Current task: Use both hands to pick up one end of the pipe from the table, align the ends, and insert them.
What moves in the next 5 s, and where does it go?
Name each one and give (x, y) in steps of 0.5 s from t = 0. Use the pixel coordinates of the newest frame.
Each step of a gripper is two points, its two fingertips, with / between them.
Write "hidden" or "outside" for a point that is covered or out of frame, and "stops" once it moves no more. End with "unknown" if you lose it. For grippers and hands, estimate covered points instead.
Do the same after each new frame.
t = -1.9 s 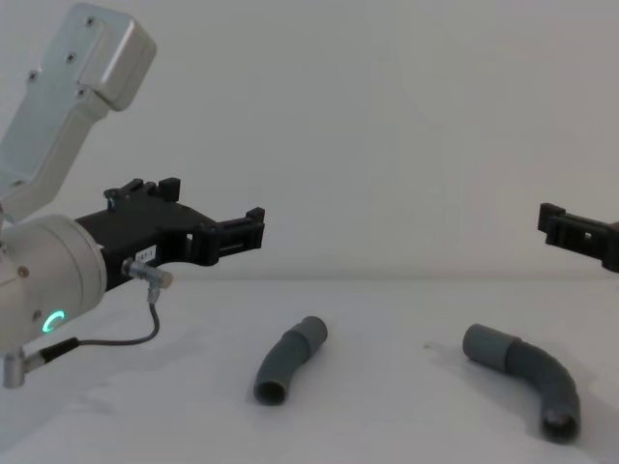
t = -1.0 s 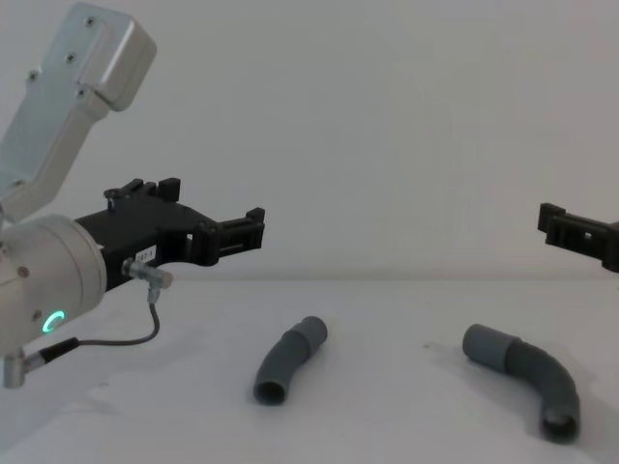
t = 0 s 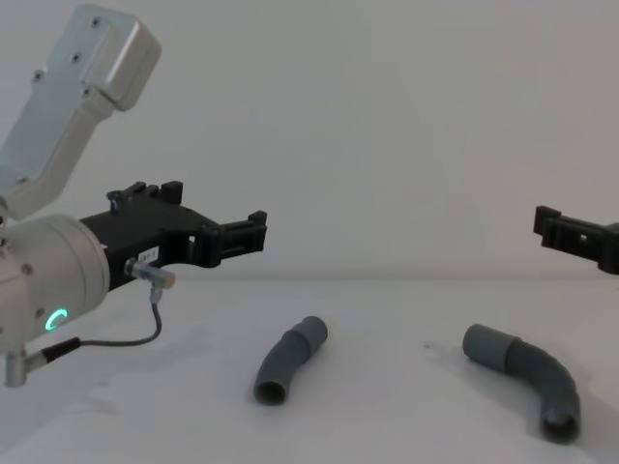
gray hose with white connector: (290, 356) (290, 356) (290, 356) (290, 356) (290, 356) (290, 356) (290, 356) (290, 356) (286, 355) (280, 355) (278, 355)
robot's left gripper: (180, 189)/(260, 221) (216, 201)/(292, 230) (252, 229)/(327, 254) (248, 266)/(326, 290) (242, 292)/(321, 319) (254, 311)/(330, 339) (248, 328)/(322, 355) (250, 333)/(323, 359) (254, 333)/(323, 357) (268, 337)/(307, 351) (274, 339)/(300, 349)
robot's right gripper: (537, 213)/outside (526, 221)/(609, 209) (525, 232)/(608, 221) (513, 268)/(596, 255) (498, 308)/(579, 292) (487, 341)/(567, 321) (479, 356)/(559, 337) (480, 364)/(558, 346) (485, 365)/(554, 349) (501, 362)/(538, 353) (514, 359)/(529, 356)

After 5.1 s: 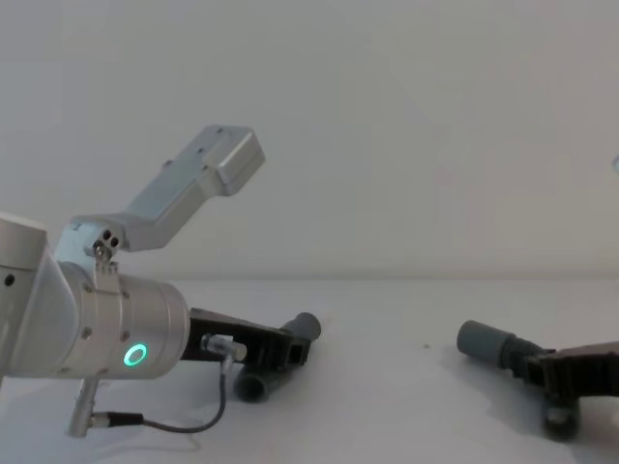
gray hose with white connector: (278, 355) (275, 311) (285, 244) (302, 182) (325, 130) (338, 96) (344, 77) stops
gray corrugated hose: (529, 368) (536, 322) (546, 258) (551, 191) (551, 138) (570, 128) (601, 115) (611, 116) (584, 107) (568, 91) (560, 81)
robot's left gripper: (274, 339)/(300, 348) (276, 299)/(300, 311) (287, 230)/(309, 247) (311, 163)/(328, 187) (338, 107)/(347, 140) (358, 64)/(359, 104) (361, 55)/(359, 96) (363, 51)/(359, 93) stops
robot's right gripper: (514, 359)/(529, 355) (516, 319)/(530, 314) (527, 248)/(540, 240) (532, 183)/(544, 171) (537, 134)/(546, 116) (545, 133)/(554, 117) (592, 108)/(602, 92) (601, 117)/(609, 98) (572, 107)/(579, 88) (557, 88)/(564, 68) (549, 78)/(556, 58)

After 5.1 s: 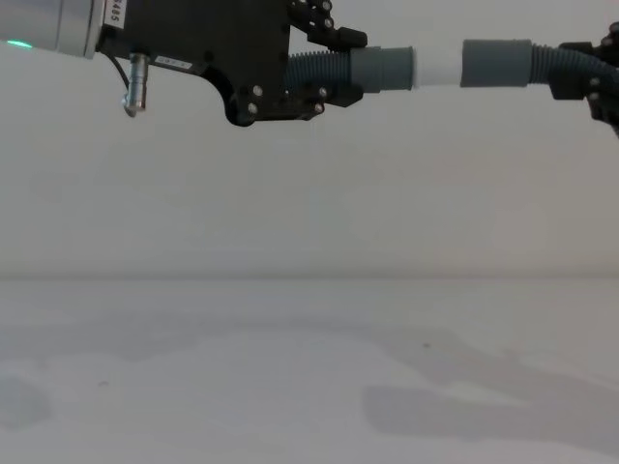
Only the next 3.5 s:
gray corrugated hose: (559, 79) (561, 73) (562, 73) (571, 72) (574, 70) (558, 74) (541, 79) (531, 81)
robot's right gripper: (549, 77)/(556, 58) (551, 73)/(557, 52) (553, 75)/(559, 53) (562, 72)/(568, 51) (565, 71)/(571, 50) (549, 78)/(555, 56) (518, 81)/(523, 60) (506, 80)/(511, 59)

